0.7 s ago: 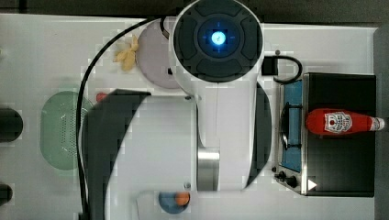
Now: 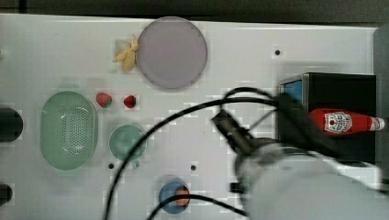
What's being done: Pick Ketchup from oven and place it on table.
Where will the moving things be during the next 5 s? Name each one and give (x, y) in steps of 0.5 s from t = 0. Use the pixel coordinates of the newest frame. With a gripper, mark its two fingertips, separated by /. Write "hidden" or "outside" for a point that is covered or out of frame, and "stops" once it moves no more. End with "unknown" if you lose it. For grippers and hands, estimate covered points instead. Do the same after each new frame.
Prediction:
red ketchup bottle: (343, 122) (343, 122) (343, 122) (343, 122) (343, 122) (345, 122) (352, 120) (353, 114) (288, 93) (226, 74) (214, 104)
gripper: (262, 165)/(230, 126) (312, 145)/(293, 105) (355, 155)/(348, 119) (354, 144)/(353, 111) (340, 146)/(340, 116) (332, 133)/(331, 110) (341, 133)/(340, 111) (348, 128)/(342, 102) (291, 98)/(275, 70) (206, 108)/(185, 91) (205, 128)/(188, 115)

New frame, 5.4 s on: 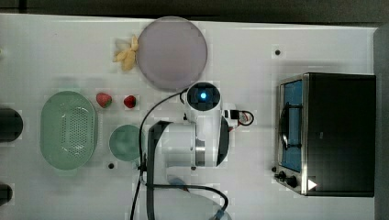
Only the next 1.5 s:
gripper: (212, 139)/(198, 126) (212, 140)/(194, 124) (216, 128)/(195, 108) (243, 85)/(213, 52)

